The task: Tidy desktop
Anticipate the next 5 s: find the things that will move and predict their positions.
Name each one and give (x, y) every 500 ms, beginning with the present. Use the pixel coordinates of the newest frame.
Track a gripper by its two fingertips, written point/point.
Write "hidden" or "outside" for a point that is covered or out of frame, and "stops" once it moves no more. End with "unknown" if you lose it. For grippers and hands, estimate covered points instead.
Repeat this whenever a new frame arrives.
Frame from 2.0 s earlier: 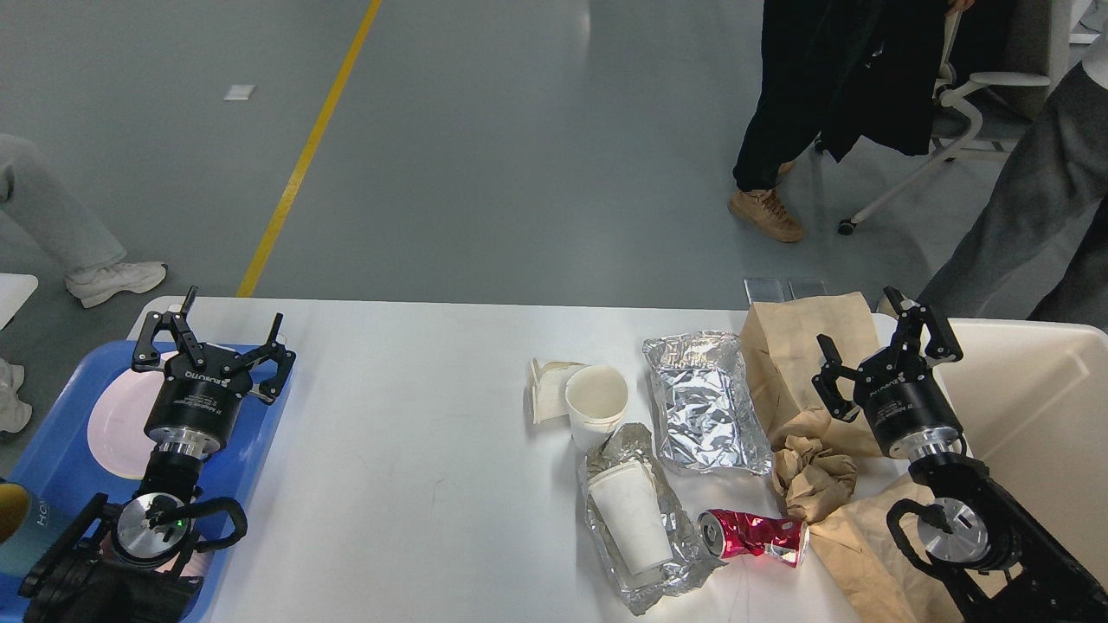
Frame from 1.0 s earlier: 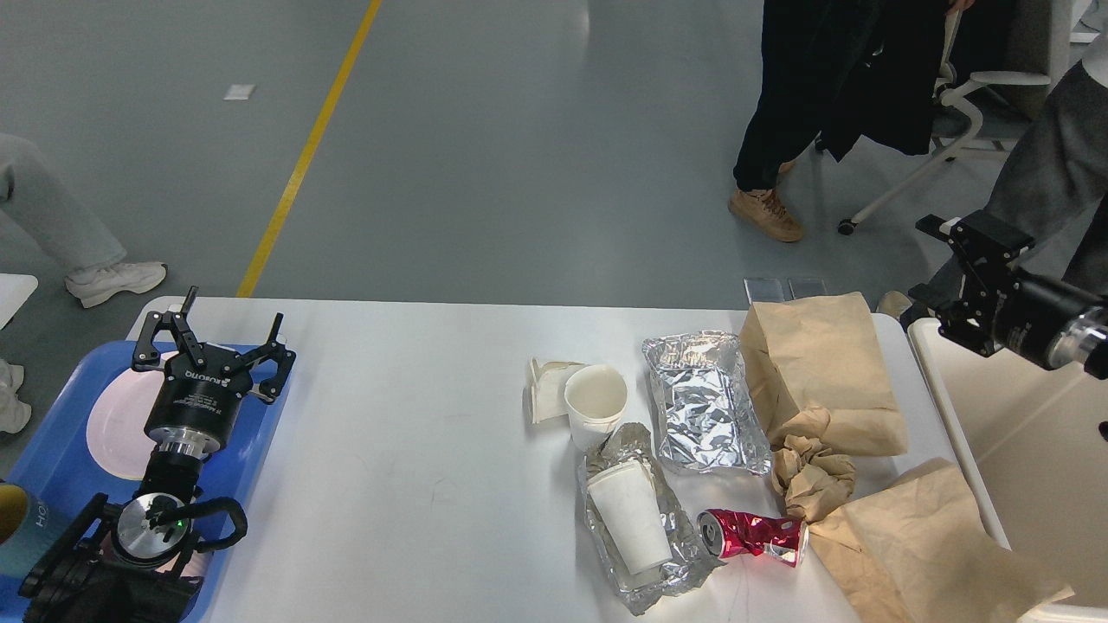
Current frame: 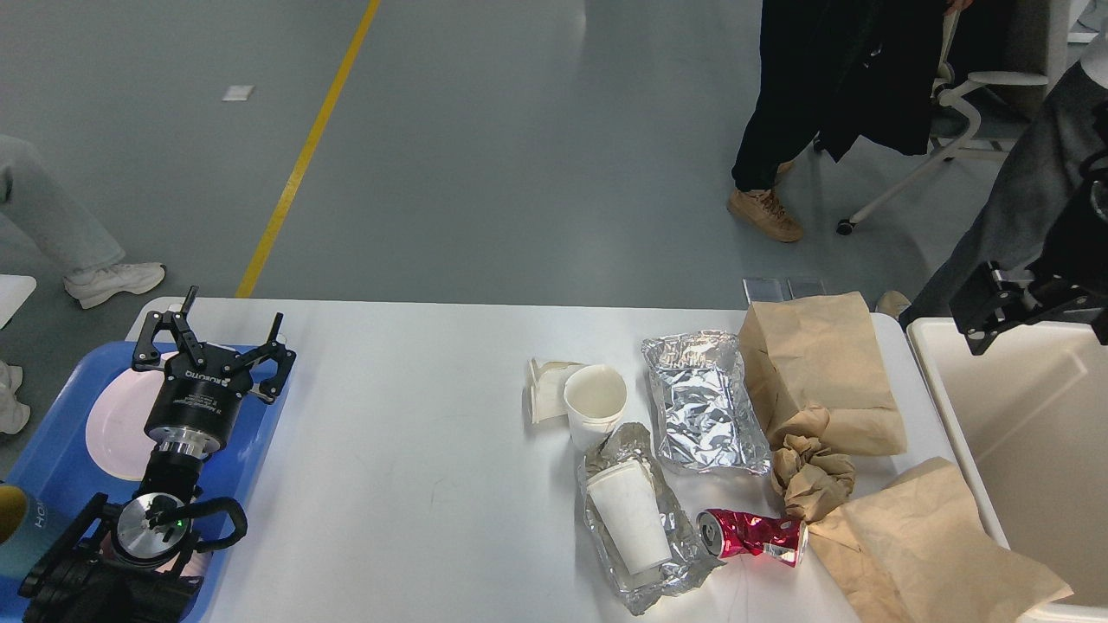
flat brown paper bag: (926, 556) (926, 556) (926, 556) (926, 556) (926, 556) (921, 561) (915, 572) (911, 581) (981, 559) (1036, 510) (1069, 482)
robot's right gripper: (976, 340)/(1095, 330) (962, 344)/(1087, 338) (956, 437)/(1055, 433) (881, 545)/(946, 517) (862, 577)/(925, 547) (851, 593)/(906, 573) (885, 601)/(885, 601) (884, 614)/(884, 614) (945, 580)/(945, 580) (1028, 460)/(1028, 460) outside

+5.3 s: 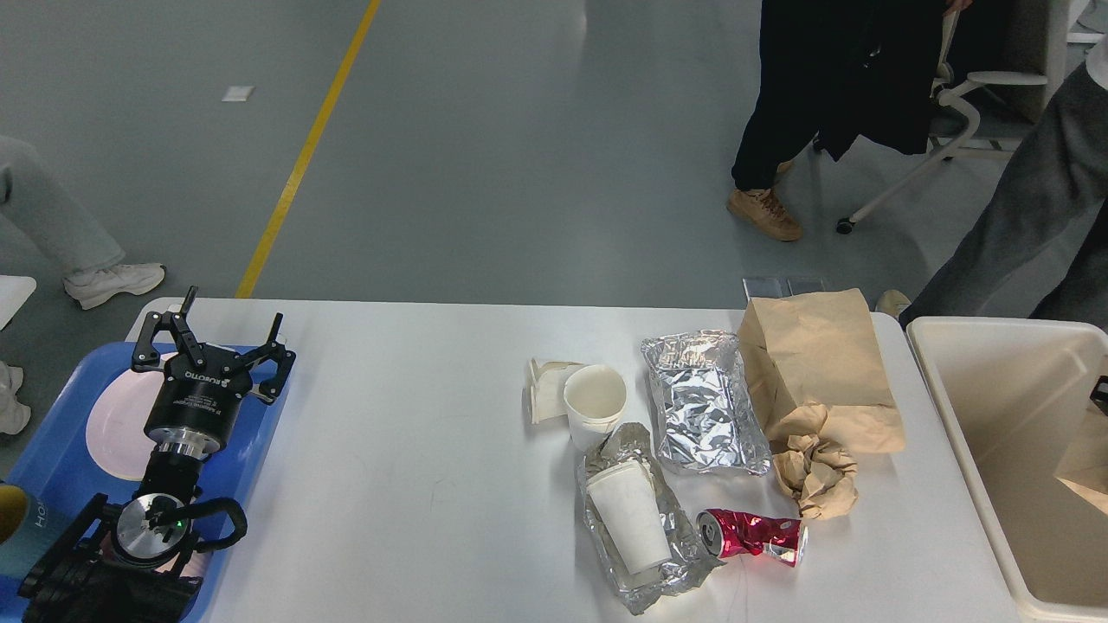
flat brown paper bag: (1091, 464) (1064, 504) (1046, 516) (1044, 520) (1042, 547) (1034, 559) stops
robot's right gripper: outside (1095, 481)/(1095, 481) (1063, 503)/(1063, 503) (1031, 515)/(1098, 550) (1041, 495)/outside (1069, 442)/outside (1004, 351)/outside (841, 370)/(951, 358) (840, 334)/(946, 325) (768, 317)/(844, 307) (758, 368)/(823, 354)

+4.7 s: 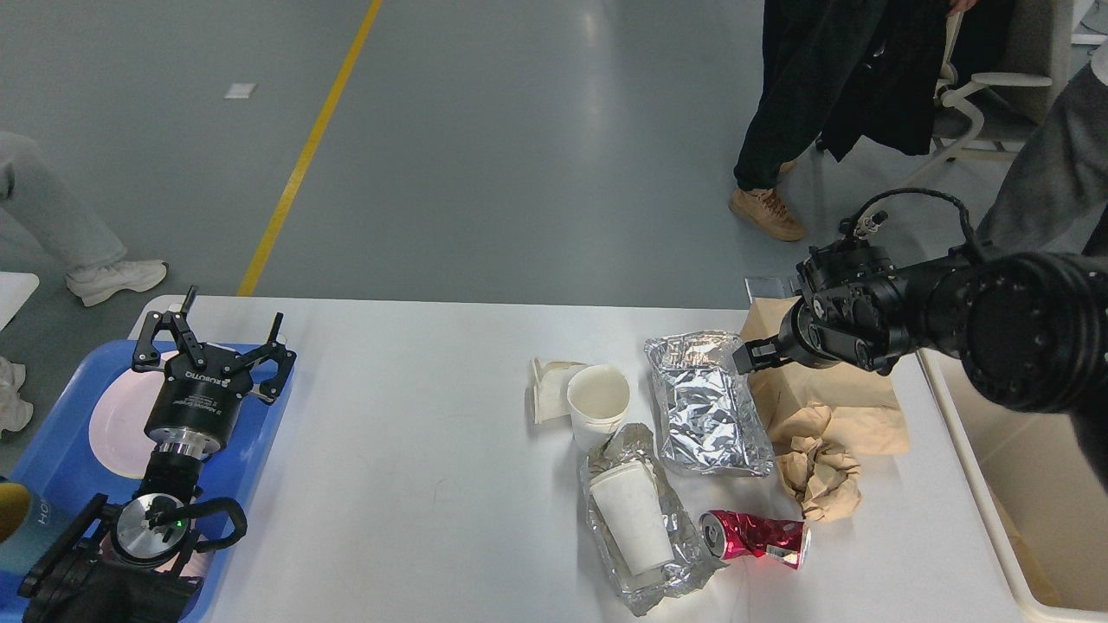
folded brown paper bag: (822, 374) (824, 374) (826, 377) (827, 380) (829, 374) (903, 337) (1007, 317) (1028, 351) hidden (1087, 485) (1072, 500)
robot's right gripper: (757, 359)/(825, 341) (771, 372)/(833, 356) (793, 402)/(818, 398) (818, 413)/(818, 413) (816, 409)/(816, 409) (875, 349)/(875, 349) (990, 321)/(990, 321) (993, 369)/(993, 369) outside outside (1060, 520)/(1060, 520)

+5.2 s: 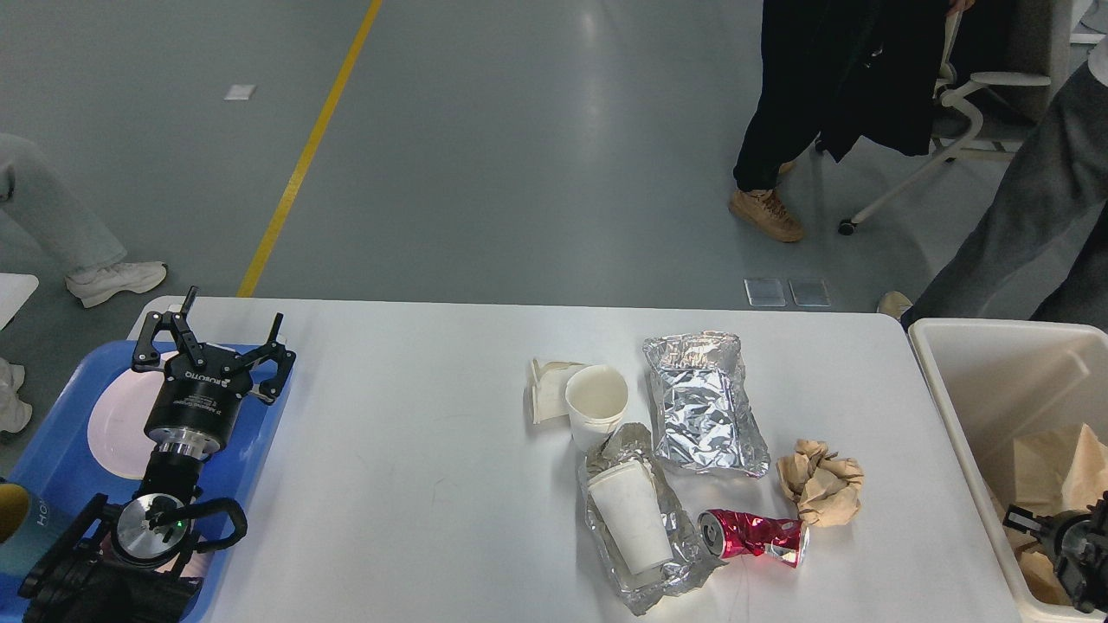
folded brown paper bag: (1063, 510) (1060, 517) (1044, 523) (1034, 513) stops
crumpled brown paper ball: (821, 485) (821, 485) (821, 485) (821, 485) (821, 485) (821, 485) (821, 485) (821, 485) (819, 487) (822, 498) (831, 509)
silver foil bag: (705, 403) (705, 403) (705, 403) (705, 403) (705, 403) (705, 403) (705, 403) (704, 403) (711, 403) (720, 410) (715, 426)
robot's right gripper: (1055, 527)/(1055, 527) (1028, 504)/outside (1033, 479)/outside (1037, 477)/outside (1027, 388)/outside (911, 345)/(1013, 327) (863, 359)/(974, 345) (836, 421)/(927, 416) (778, 462)/(849, 467) (791, 461)/(863, 468) (797, 464)/(869, 471)

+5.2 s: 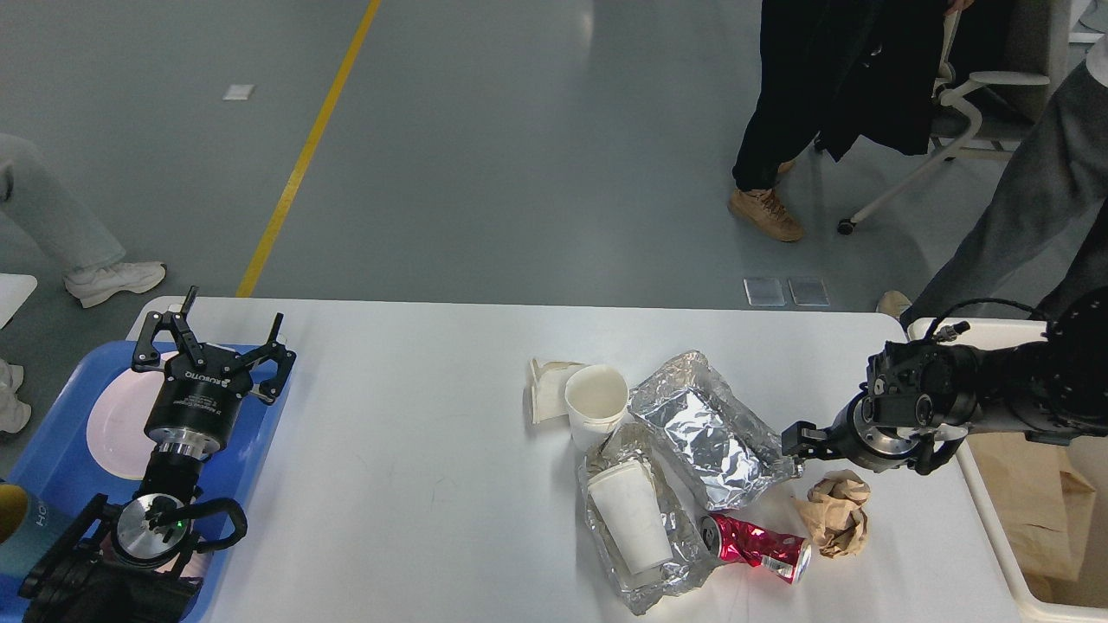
silver foil bag: (713, 433) (713, 433) (713, 433) (713, 433) (713, 433) (713, 433) (717, 426) (722, 413) (731, 392) (817, 332) (896, 328)
robot's right gripper: (802, 457)/(874, 465) (836, 353)/(933, 342) (856, 306)/(970, 286) (740, 336)/(822, 322) (711, 406)/(768, 386) (731, 425)/(785, 400) (752, 425)/(757, 423) (763, 426)/(763, 426) (766, 411)/(766, 411) (854, 354)/(854, 354) (948, 379)/(948, 379)

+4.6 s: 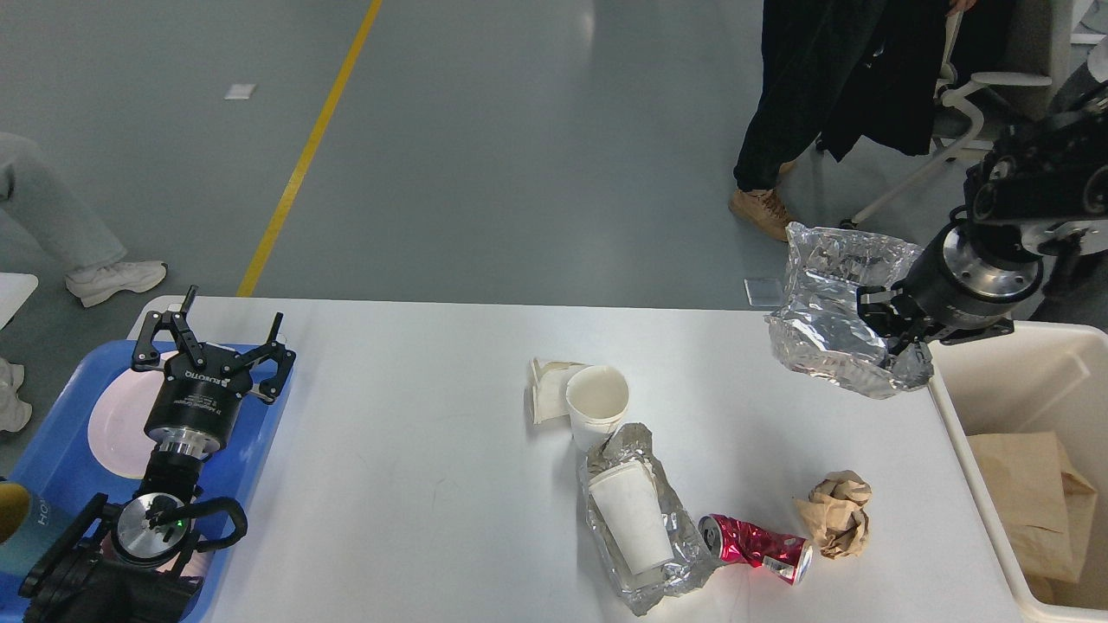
silver foil bag: (848, 311) (914, 334) (1054, 343) (1089, 445) (1063, 500) (1060, 499) (1050, 523) stops
robot's right gripper: (892, 346)/(892, 346) (961, 385)/(961, 385) outside outside outside (1088, 522)/outside (1094, 505)/outside (1097, 470)/outside (1026, 349)/outside (907, 326)/(1028, 306) (810, 362)/(919, 340)

